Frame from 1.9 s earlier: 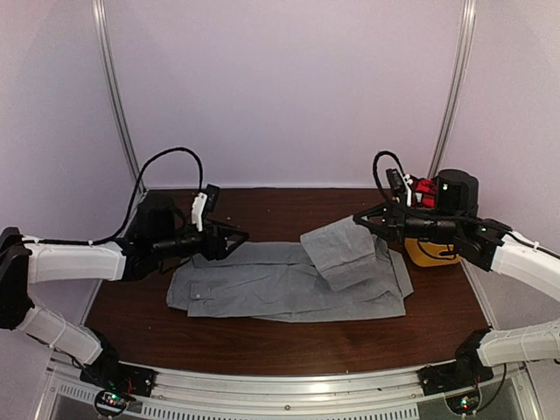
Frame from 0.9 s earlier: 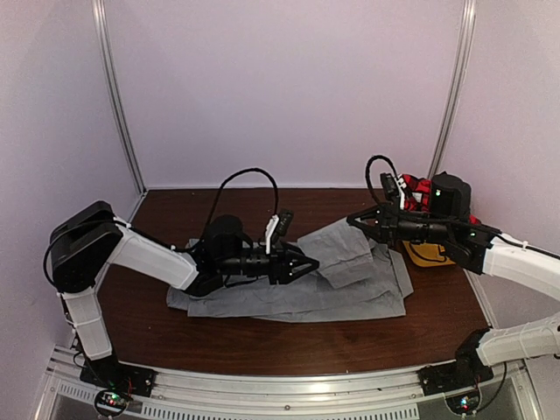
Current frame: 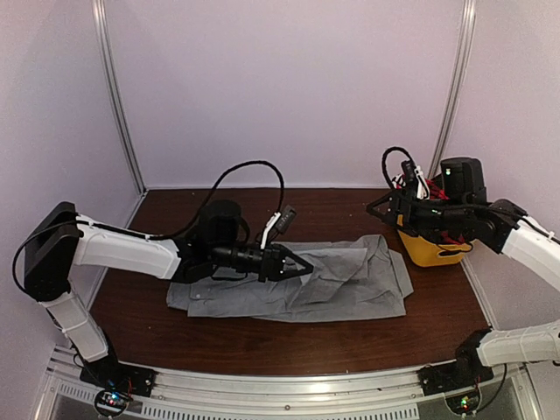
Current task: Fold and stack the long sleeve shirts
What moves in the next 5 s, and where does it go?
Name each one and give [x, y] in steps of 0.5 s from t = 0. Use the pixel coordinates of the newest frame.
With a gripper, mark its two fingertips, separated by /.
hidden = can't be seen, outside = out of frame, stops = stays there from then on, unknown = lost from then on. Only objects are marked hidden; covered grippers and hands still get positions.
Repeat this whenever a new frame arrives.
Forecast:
grey long sleeve shirt: [296, 280] [297, 283] [296, 284] [296, 284] [296, 284] [296, 285] [296, 285] [296, 286] [296, 287] [302, 290] [303, 290]
robot's left gripper: [312, 270]/[312, 270] [319, 289]/[319, 289] [309, 303]/[309, 303] [306, 304]/[306, 304] [305, 306]/[305, 306] [302, 309]/[302, 309] [300, 312]/[300, 312] [299, 317]/[299, 317] [299, 321]/[299, 321] [320, 335]/[320, 335] [324, 334]/[324, 334]
robot's right gripper: [367, 208]/[382, 218] [372, 230]/[390, 236] [361, 262]/[373, 269] [355, 267]/[364, 275] [353, 268]/[358, 272] [363, 257]/[365, 258] [370, 256]/[382, 259] [366, 250]/[377, 252] [360, 249]/[370, 250] [367, 256]/[379, 256] [369, 246]/[386, 246]

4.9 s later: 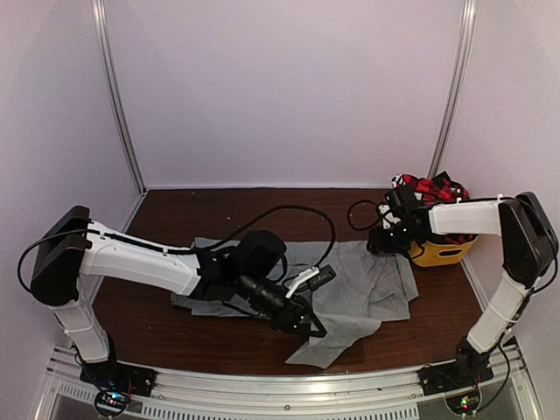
grey long sleeve shirt: [303, 291] [301, 290] [297, 281] [297, 281] [297, 281] [297, 281] [297, 281] [297, 281] [298, 281] [299, 276] [296, 275]
robot's left gripper: [324, 335]/[324, 335] [319, 328]/[319, 328] [311, 270]/[311, 269] [295, 263]/[303, 259] [296, 260]/[307, 276] [306, 284]/[310, 310] [311, 284]/[313, 308] [311, 290]/[312, 296] [315, 278]/[315, 278] [320, 213]/[320, 213] [270, 213]/[270, 213]
robot's right gripper: [369, 247]/[386, 247] [371, 245]/[389, 245] [372, 244]/[390, 245] [371, 254]/[389, 256] [371, 254]/[388, 255] [370, 255]/[388, 256] [370, 258]/[387, 259] [371, 261]/[389, 262] [377, 256]/[394, 258] [387, 241]/[405, 244] [387, 244]/[404, 247]

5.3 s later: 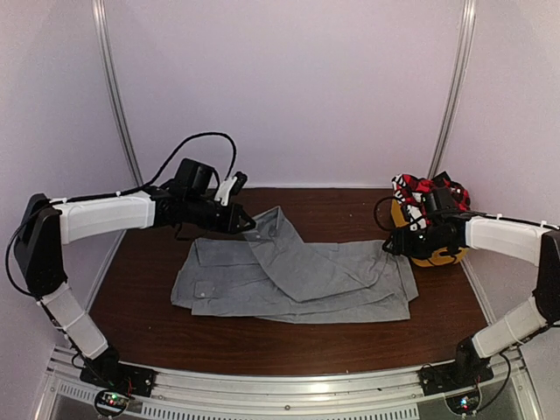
robot's left gripper: [254, 225]/[254, 225] [238, 225]/[238, 225] [222, 231]/[222, 231] [214, 244]/[214, 244] [210, 254]/[210, 254] [198, 261]/[206, 260] [186, 243]/[202, 241] [218, 261]/[231, 261] [216, 275]/[228, 276] [245, 303]/[257, 307] [267, 305]/[281, 316]
robot's right gripper: [383, 247]/[400, 250] [377, 253]/[393, 257] [373, 254]/[388, 258] [373, 255]/[388, 259] [372, 255]/[388, 259] [372, 257]/[387, 261] [371, 262]/[387, 265] [371, 273]/[388, 276] [357, 251]/[373, 254] [337, 216]/[353, 217] [347, 215]/[365, 214]

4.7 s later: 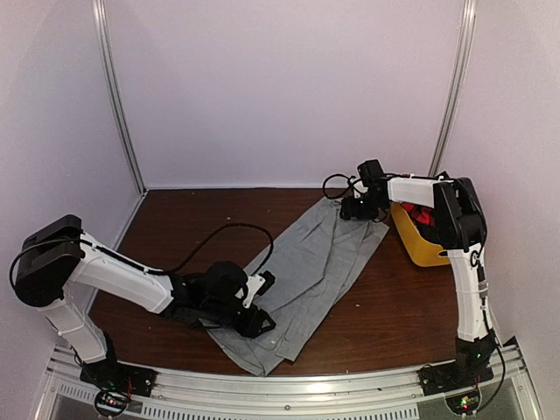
grey long sleeve shirt: [296, 283] [296, 283] [287, 283] [309, 278] [323, 281] stops
robot's left gripper: [262, 316]/[274, 325] [266, 293]/[282, 306] [252, 287]/[267, 296] [263, 305]/[273, 312] [295, 327]/[301, 337] [299, 320]/[308, 333] [292, 301]/[304, 313] [290, 300]/[303, 312] [290, 298]/[303, 310] [290, 297]/[302, 310] [286, 294]/[299, 306]
robot's right gripper: [341, 216]/[358, 215] [340, 228]/[359, 226] [336, 250]/[354, 248] [340, 225]/[358, 223] [349, 233]/[367, 230] [358, 273]/[377, 271] [362, 314]/[375, 315] [361, 326]/[371, 327] [368, 326]/[379, 327] [367, 331]/[370, 331] [357, 327]/[358, 327]

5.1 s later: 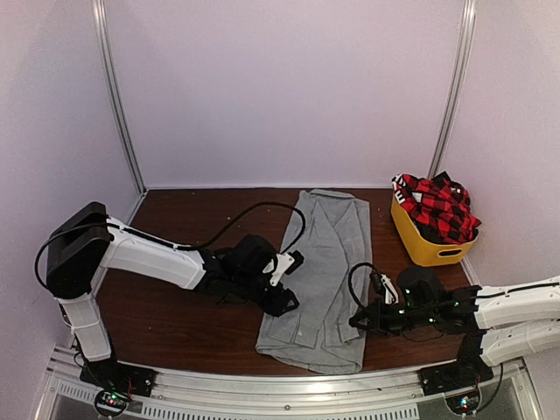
robot's left gripper: [284, 294]/[297, 306] [282, 295]/[296, 306] [282, 295]/[296, 306] [282, 295]/[296, 306] [280, 296]/[294, 307] [279, 297]/[292, 308] [278, 298]/[291, 309] [285, 307]/[297, 317] [305, 328]/[315, 334] [310, 333]/[321, 338] [316, 324]/[326, 334]
robot's right gripper: [350, 324]/[350, 324] [348, 323]/[348, 323] [352, 335]/[359, 338] [350, 333]/[359, 336] [345, 335]/[350, 337] [345, 332]/[345, 332] [331, 329]/[332, 330] [337, 329]/[339, 330] [338, 332]/[340, 333] [338, 323]/[338, 323] [338, 323]/[339, 324]

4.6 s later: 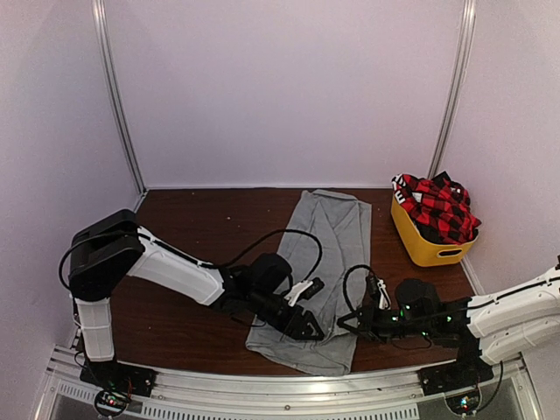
robot's left gripper: [312, 333]/[323, 338] [317, 324]/[326, 338] [315, 322]/[324, 343] [322, 326]/[330, 346] [323, 330]/[323, 331] [314, 333]/[314, 333] [312, 331]/[312, 331] [308, 342]/[308, 342] [304, 340]/[306, 348] [293, 323]/[300, 344] [267, 301]/[279, 318]
robot's right gripper: [338, 323]/[339, 323] [339, 323]/[339, 323] [340, 323]/[340, 323] [340, 323]/[340, 323] [340, 322]/[341, 322] [342, 321]/[349, 326] [351, 324]/[362, 331] [356, 325]/[368, 332] [358, 326]/[370, 332] [350, 326]/[363, 331] [346, 310]/[361, 314]

